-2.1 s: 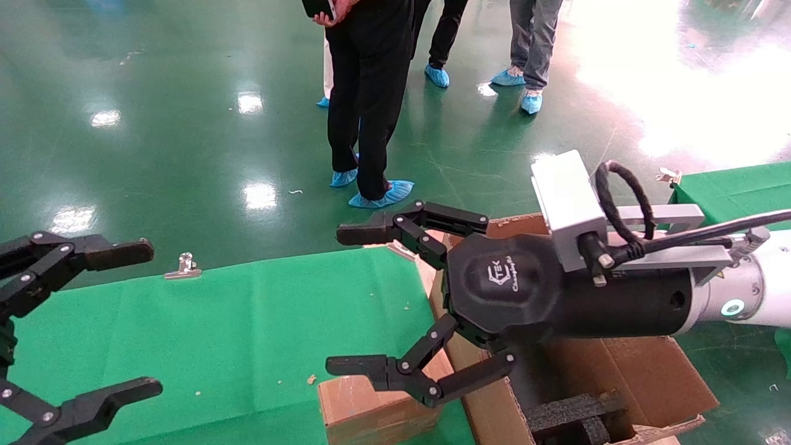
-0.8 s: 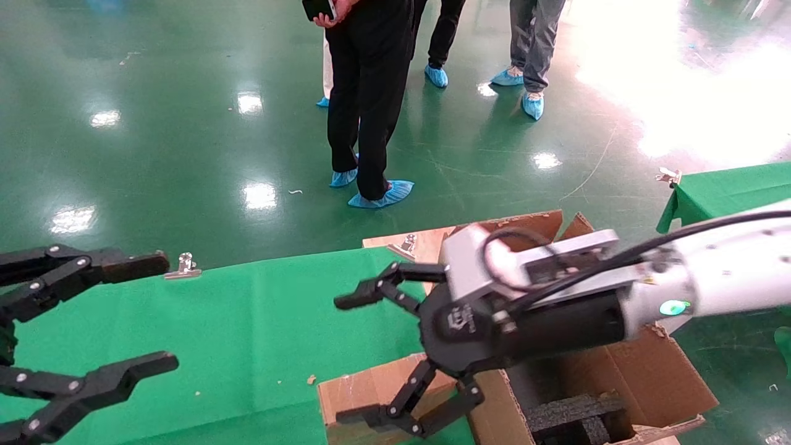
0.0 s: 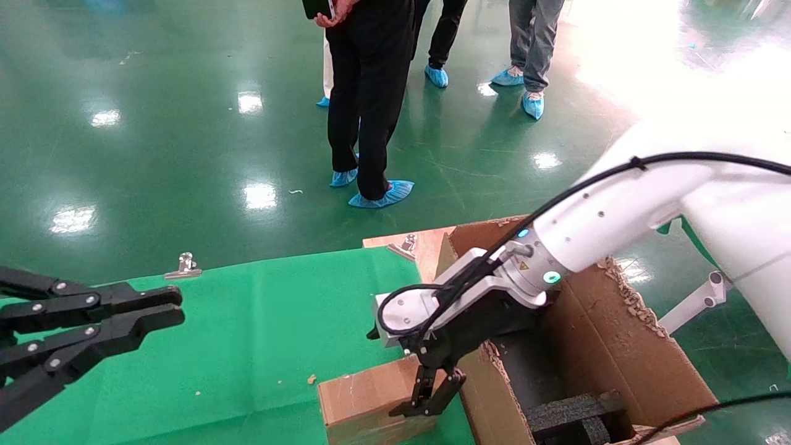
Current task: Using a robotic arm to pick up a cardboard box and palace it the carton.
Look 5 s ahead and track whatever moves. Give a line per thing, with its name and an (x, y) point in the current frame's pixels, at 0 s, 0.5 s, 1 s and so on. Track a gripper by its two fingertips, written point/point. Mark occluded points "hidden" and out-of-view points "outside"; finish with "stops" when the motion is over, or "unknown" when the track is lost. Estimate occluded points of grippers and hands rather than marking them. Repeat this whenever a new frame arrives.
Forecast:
small brown cardboard box: (383, 403) (383, 403) (383, 403) (383, 400) (386, 392) (375, 273) (445, 213) (578, 227) (632, 281) (628, 309) (628, 309)
robot's left gripper: (119, 325)/(117, 303) (119, 320)/(118, 308) (117, 337)/(113, 293) (104, 368)/(96, 273) (93, 384)/(85, 265) stops
robot's right gripper: (389, 403)/(370, 343) (396, 405)/(372, 349) (397, 404)/(372, 351) (390, 400)/(372, 361) (382, 365)/(375, 347) (385, 256)/(380, 242) (436, 204)/(433, 191) (561, 208)/(559, 195) (625, 257)/(627, 248) (632, 282)/(638, 277) (630, 286)/(636, 282)

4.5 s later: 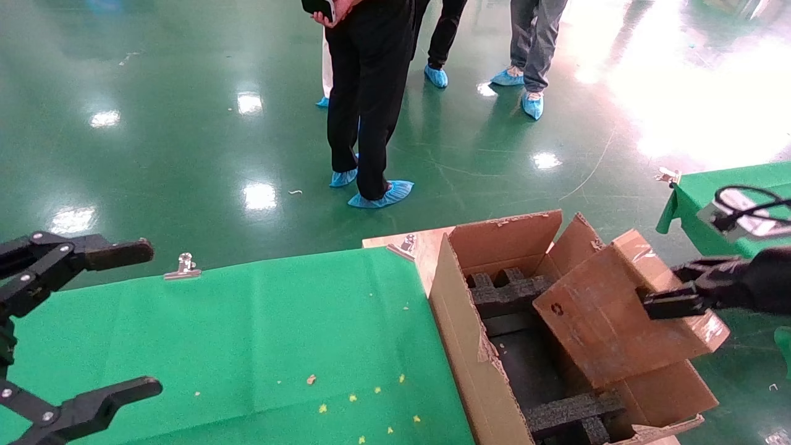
small brown cardboard box: (628, 309) (628, 309) (629, 310) (629, 310) (617, 316) (604, 324) (593, 331) (587, 337) (585, 346) (578, 349) (570, 351)
robot's right gripper: (632, 282)/(638, 277) (630, 286)/(636, 282) (628, 293)/(635, 291) (632, 289)/(640, 287) (618, 296)/(625, 294) (600, 303)/(608, 301) (586, 315)/(593, 313) (581, 324)/(587, 322) (577, 339)/(583, 337) (574, 342)/(582, 339) (568, 339)/(588, 332)

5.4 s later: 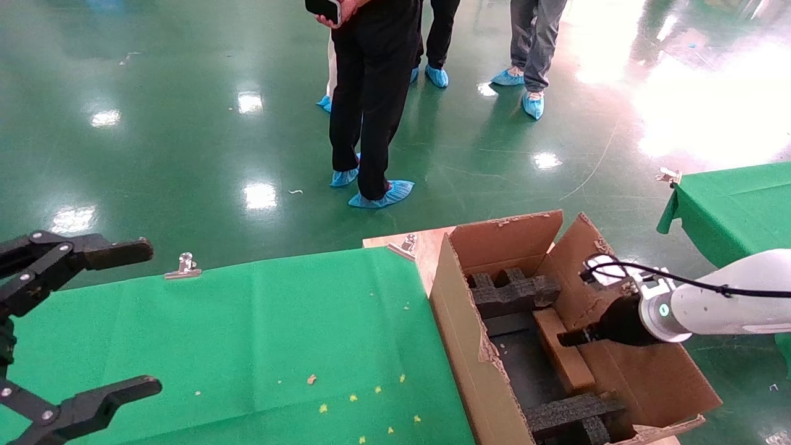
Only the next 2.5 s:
robot's right gripper: (562, 321)/(592, 310) (518, 255)/(553, 237) (444, 257)/(475, 230) (417, 269)/(446, 238) (375, 284)/(401, 242) (340, 301)/(361, 244)

